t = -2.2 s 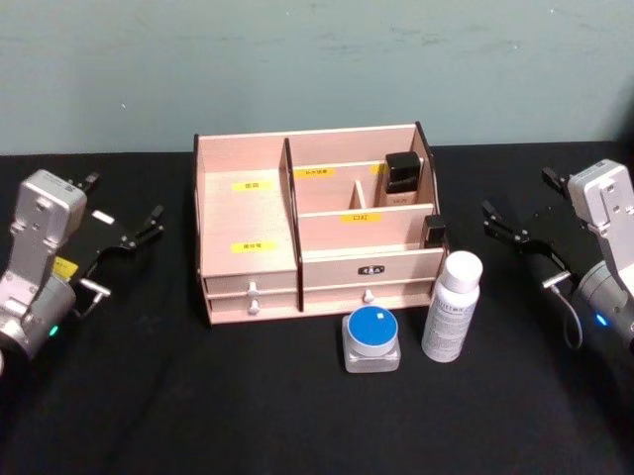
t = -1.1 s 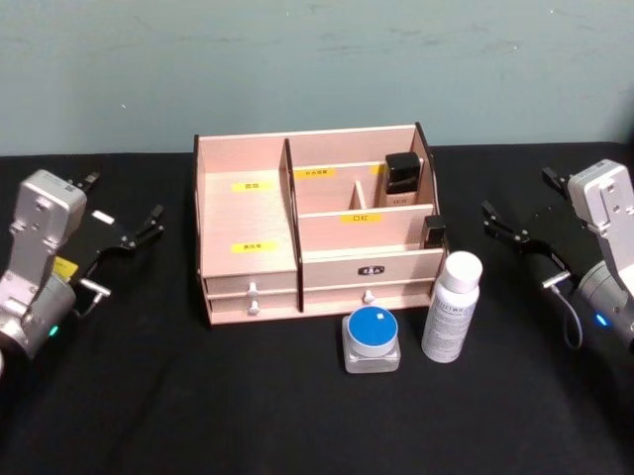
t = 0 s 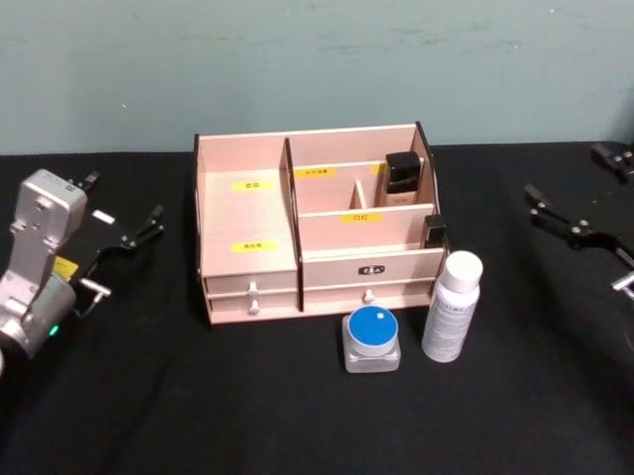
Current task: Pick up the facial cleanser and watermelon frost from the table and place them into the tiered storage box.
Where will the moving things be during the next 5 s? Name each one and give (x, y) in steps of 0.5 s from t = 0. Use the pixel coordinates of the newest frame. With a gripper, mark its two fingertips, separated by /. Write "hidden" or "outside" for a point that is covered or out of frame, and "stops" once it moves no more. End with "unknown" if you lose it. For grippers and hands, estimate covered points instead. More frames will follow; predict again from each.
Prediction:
robot's right gripper: (533, 192)/(598, 152) (535, 266)/(596, 217) (517, 332)/(571, 282) (482, 341)/(532, 295) (450, 327)/(498, 284) (440, 311)/(488, 270) (429, 311)/(476, 271) (424, 309)/(470, 269) (423, 307)/(469, 266) (427, 302)/(464, 270) (431, 298)/(459, 273)

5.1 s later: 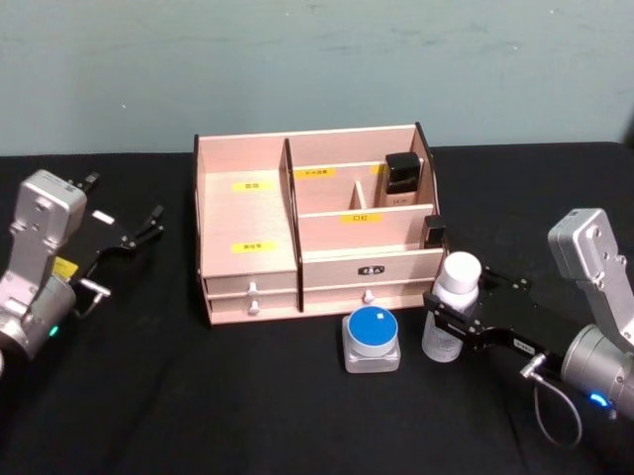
white bottle: (452, 307) (446, 270) (439, 233) (408, 196) (364, 163) (346, 150) (343, 147) (340, 152) (337, 172) (336, 181) (330, 183)
robot's right gripper: (431, 298)/(459, 273) (436, 286)/(464, 262) (432, 239)/(462, 213) (376, 174)/(407, 147) (342, 150)/(373, 125) (325, 140)/(355, 117) (322, 136)/(352, 114) (319, 142)/(348, 120) (318, 162)/(346, 140) (318, 171)/(345, 149) (314, 174)/(350, 145)

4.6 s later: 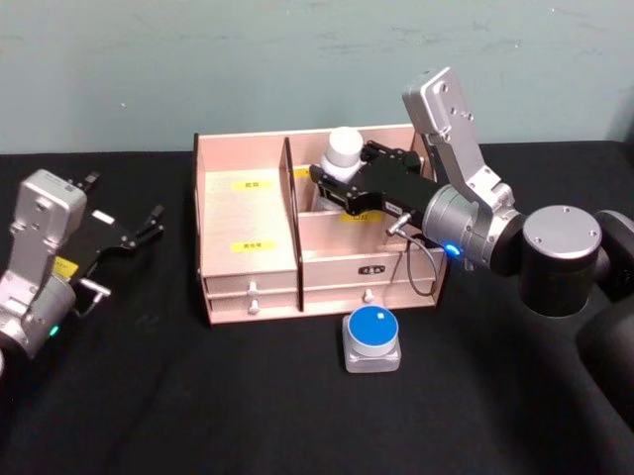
robot's right gripper: (318, 171)/(345, 149) (312, 176)/(352, 144) (317, 164)/(364, 126) (356, 191)/(408, 143) (393, 303)/(444, 252) (395, 356)/(444, 309) (378, 345)/(426, 301) (363, 348)/(410, 304) (357, 348)/(402, 304) (351, 351)/(395, 307) (347, 354)/(391, 309)

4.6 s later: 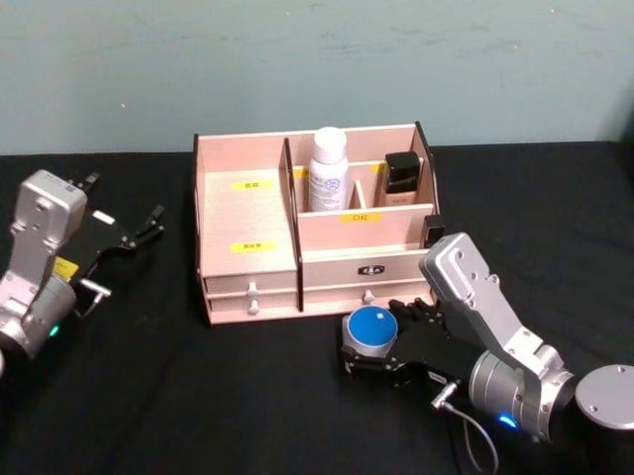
clear jar with blue lid: (371, 340) (370, 341) (368, 342) (367, 342) (366, 335) (342, 296) (297, 261) (267, 244) (256, 234) (257, 225) (255, 223)
robot's right gripper: (350, 352)/(394, 307) (347, 354)/(391, 309) (349, 351)/(388, 311) (352, 347)/(384, 314) (352, 342)/(385, 309) (330, 302)/(364, 266) (279, 265)/(315, 229) (250, 246)/(286, 213) (238, 234)/(274, 203) (241, 224)/(277, 194) (239, 224)/(275, 194)

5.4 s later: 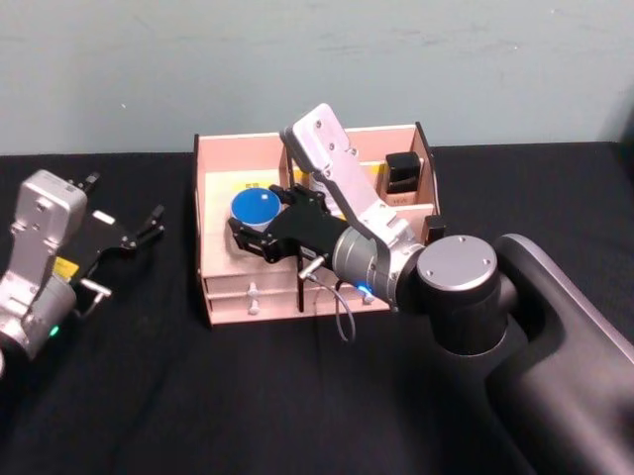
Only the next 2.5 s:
robot's right gripper: (238, 224)/(274, 194) (235, 219)/(286, 179) (256, 160)/(316, 116) (414, 99)/(491, 68) (481, 143)/(554, 118) (473, 171)/(543, 146)

